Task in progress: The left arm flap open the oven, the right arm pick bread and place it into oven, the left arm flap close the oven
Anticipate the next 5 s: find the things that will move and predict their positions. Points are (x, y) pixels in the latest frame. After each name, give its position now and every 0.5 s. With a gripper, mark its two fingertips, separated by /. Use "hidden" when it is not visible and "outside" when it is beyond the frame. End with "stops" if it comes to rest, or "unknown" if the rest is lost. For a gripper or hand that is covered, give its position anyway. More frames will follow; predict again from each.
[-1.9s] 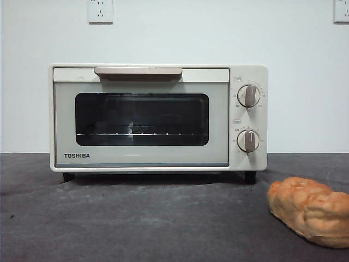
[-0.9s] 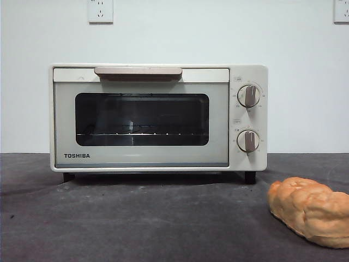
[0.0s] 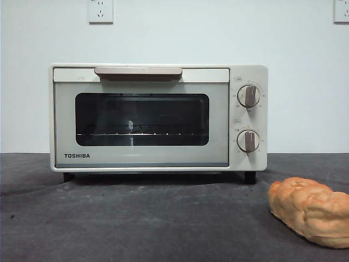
golden bread loaf: (315, 212) (315, 212) (315, 212) (315, 212) (315, 212) (315, 212) (315, 209) (311, 162) (316, 70) (322, 25) (325, 13)
left gripper: outside outside outside outside outside outside outside outside (68, 10)/(71, 5) (107, 42)/(110, 37) (121, 64)/(124, 60)
right gripper: outside outside outside (317, 134)/(348, 142) (289, 181)/(342, 184) (278, 211)/(334, 202) (294, 212)/(324, 199) (288, 163)/(319, 151) (294, 72)/(324, 63) (304, 25)/(331, 18) (307, 12)/(334, 6)

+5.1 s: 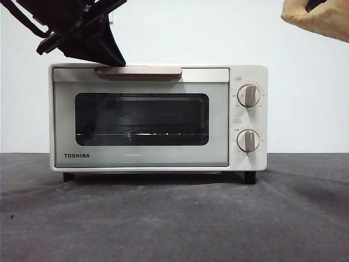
golden bread loaf: (326, 12) (326, 13) (327, 13) (326, 13) (323, 15) (250, 67) (166, 101) (156, 121) (159, 126) stops
oven door with glass window: (141, 117) (141, 117) (139, 118) (133, 138) (134, 174) (134, 181) stops
left gripper: (122, 68)/(125, 64) (127, 69)/(131, 66) (138, 73)/(142, 69) (129, 130)/(135, 126) (112, 141)/(119, 137) (56, 76)/(62, 71) outside outside outside outside outside
right gripper: (308, 11)/(335, 5) (308, 12)/(335, 5) (309, 13)/(336, 6) (308, 13)/(336, 6) (305, 14)/(333, 7) (231, 64)/(278, 65) (158, 88)/(187, 99) (145, 111)/(174, 119) (140, 118)/(183, 127) (142, 64)/(194, 82) (216, 11)/(247, 31)

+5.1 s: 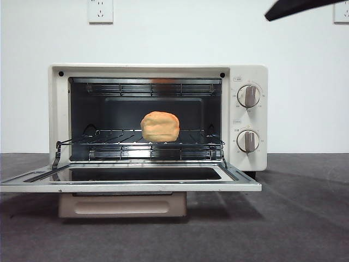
golden bread loaf: (160, 127) (160, 127) (160, 127) (160, 127) (162, 122) (164, 115) (164, 118) (165, 122) stops
oven door with glass window: (134, 181) (134, 181) (134, 181) (134, 181) (136, 158) (138, 130) (142, 117) stops
left gripper: outside outside (4, 177)/(10, 171) (12, 194)/(18, 189) (30, 179)/(35, 174) (49, 156)/(52, 150) (55, 127)/(58, 122) (55, 101)/(57, 96) (37, 61)/(40, 56) (21, 41)/(24, 35) outside
right gripper: (245, 0)/(267, 19) (268, 0)/(286, 11) (273, 0)/(291, 13) (273, 0)/(291, 13) (273, 0)/(291, 13) (273, 0)/(291, 14) (274, 0)/(292, 15) (276, 0)/(294, 16) (279, 0)/(297, 17) (279, 0)/(298, 15) (274, 0)/(293, 9)

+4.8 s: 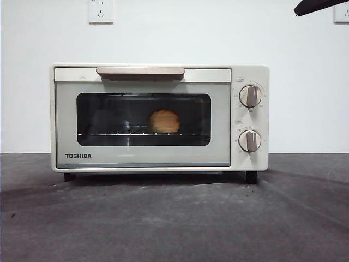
right gripper: (278, 0)/(296, 13) (268, 0)/(287, 2) outside outside outside outside outside outside outside outside outside

